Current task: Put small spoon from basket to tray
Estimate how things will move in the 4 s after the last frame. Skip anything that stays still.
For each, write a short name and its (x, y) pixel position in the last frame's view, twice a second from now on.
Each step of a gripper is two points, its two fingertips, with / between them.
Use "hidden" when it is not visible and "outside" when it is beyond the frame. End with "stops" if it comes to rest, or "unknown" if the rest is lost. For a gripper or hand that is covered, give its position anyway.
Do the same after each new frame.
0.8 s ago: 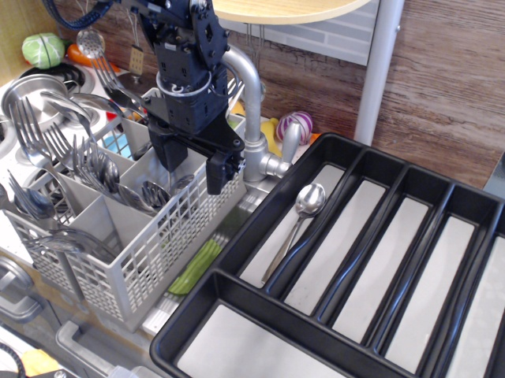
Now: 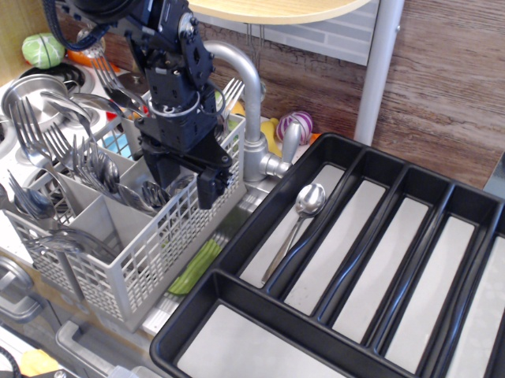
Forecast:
small metal spoon: (178, 214) (177, 215) (174, 216) (166, 203) (159, 178) (195, 131) (241, 140) (248, 183) (258, 217)
black robot gripper: (164, 186)/(205, 207) (165, 187)/(191, 202) (167, 187)/(177, 191) (150, 164)/(159, 169) (143, 128)/(151, 133) (184, 65)/(192, 69) (228, 73)/(238, 78) (232, 123)/(242, 129) (242, 168)/(251, 174)

